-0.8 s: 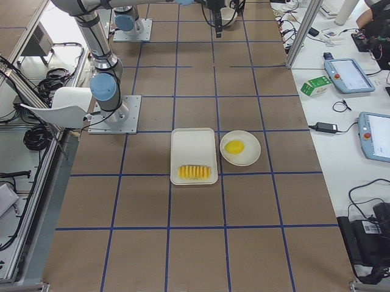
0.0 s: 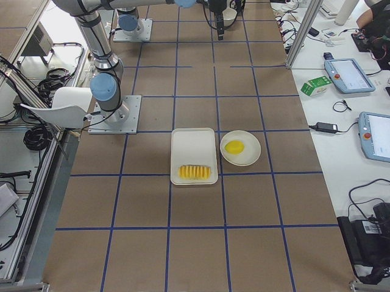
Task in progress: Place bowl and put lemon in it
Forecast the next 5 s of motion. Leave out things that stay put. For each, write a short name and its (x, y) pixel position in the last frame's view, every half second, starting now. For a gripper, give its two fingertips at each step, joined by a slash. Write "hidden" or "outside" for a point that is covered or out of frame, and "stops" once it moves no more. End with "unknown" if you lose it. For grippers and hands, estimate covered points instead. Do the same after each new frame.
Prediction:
white bowl: (226, 17) (226, 17) (226, 17) (226, 17) (226, 17) (225, 18) (226, 24) (228, 30) (222, 46) (218, 57) (218, 58)
yellow lemon: (234, 147) (234, 147) (234, 147) (234, 147) (234, 147) (234, 147) (235, 142) (237, 136) (231, 108) (226, 79) (225, 52)
left gripper: outside outside outside (224, 15)/(224, 12) (225, 16)/(224, 14) (225, 15)/(224, 14) (226, 19)/(225, 18) (227, 26)/(227, 24) (221, 42)/(221, 40) (217, 51)/(217, 49) outside
right gripper: (221, 40)/(220, 35) (228, 74)/(227, 67) (235, 107)/(234, 100) (242, 140)/(241, 132) (241, 156)/(240, 147) (237, 158)/(237, 147) (238, 152)/(237, 141) (240, 144)/(239, 134) (231, 117)/(231, 107) (225, 87)/(226, 78) (224, 60)/(225, 51)

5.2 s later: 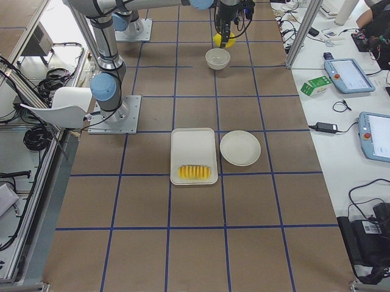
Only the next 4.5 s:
yellow lemon: (224, 40) (218, 21) (218, 29) (219, 40) (220, 51) (218, 57) stops
right gripper: (223, 47)/(225, 38) (216, 28)/(218, 20) (217, 36)/(218, 28) (218, 47)/(219, 39) (220, 58)/(220, 50) (218, 62)/(218, 55) (218, 56)/(217, 49) (218, 46)/(217, 40) (216, 34)/(215, 28) (213, 22)/(213, 16)

